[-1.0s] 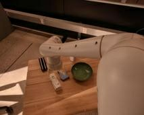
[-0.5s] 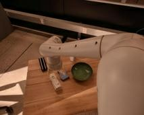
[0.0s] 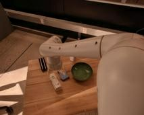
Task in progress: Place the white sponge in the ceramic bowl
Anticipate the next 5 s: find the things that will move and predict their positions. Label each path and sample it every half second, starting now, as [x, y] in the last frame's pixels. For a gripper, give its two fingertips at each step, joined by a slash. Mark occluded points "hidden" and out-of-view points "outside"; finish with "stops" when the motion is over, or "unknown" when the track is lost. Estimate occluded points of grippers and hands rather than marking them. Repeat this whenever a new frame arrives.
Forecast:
robot's right gripper: [50, 76]/[64, 74] [50, 76]/[64, 74] [50, 76]/[64, 74] [53, 64]/[66, 60] [53, 54]/[66, 49] [57, 57]/[70, 54] [54, 63]/[66, 60] [57, 68]/[69, 65] [57, 69]/[69, 65] [56, 71]/[66, 65] [55, 71]/[64, 66]

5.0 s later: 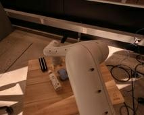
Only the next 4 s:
blue-gray sponge: [63, 75] [63, 75] [63, 75] [64, 73] [66, 68] [72, 66] [78, 68] [78, 68] [79, 68]
robot's right gripper: [55, 71]/[64, 66] [56, 74]/[66, 69] [58, 76]/[66, 71] [61, 72]/[63, 71] [63, 64]/[64, 63] [73, 63]/[74, 62] [75, 64]/[79, 63] [72, 65]/[83, 62] [71, 65]/[84, 61]

